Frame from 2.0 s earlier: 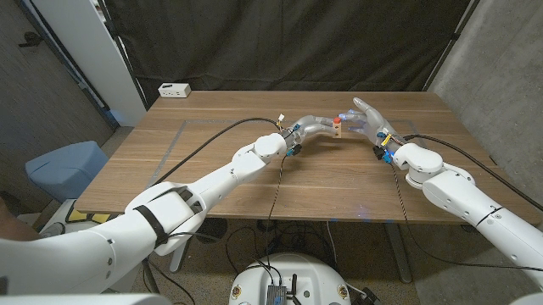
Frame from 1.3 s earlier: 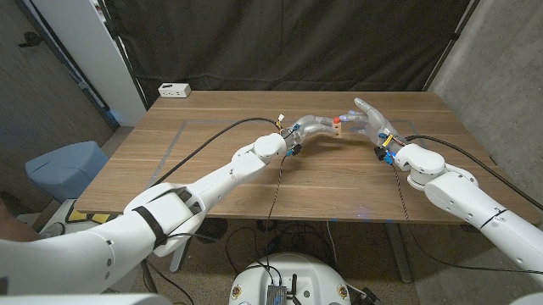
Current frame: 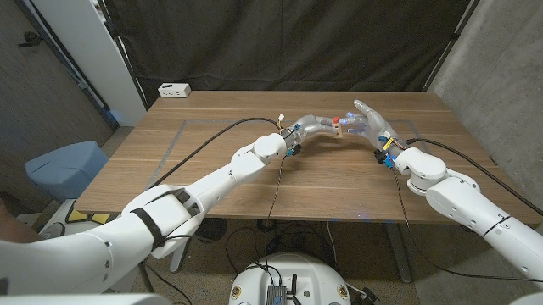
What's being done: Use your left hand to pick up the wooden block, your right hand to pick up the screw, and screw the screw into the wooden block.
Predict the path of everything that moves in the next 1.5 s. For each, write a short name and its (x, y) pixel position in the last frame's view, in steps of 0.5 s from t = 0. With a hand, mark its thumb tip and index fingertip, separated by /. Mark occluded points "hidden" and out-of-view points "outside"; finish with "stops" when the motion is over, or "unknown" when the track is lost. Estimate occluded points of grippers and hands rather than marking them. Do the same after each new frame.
right robot hand: (339, 121)/(355, 101) (343, 119)/(359, 99) (346, 115)/(362, 98) (347, 113)/(362, 97)

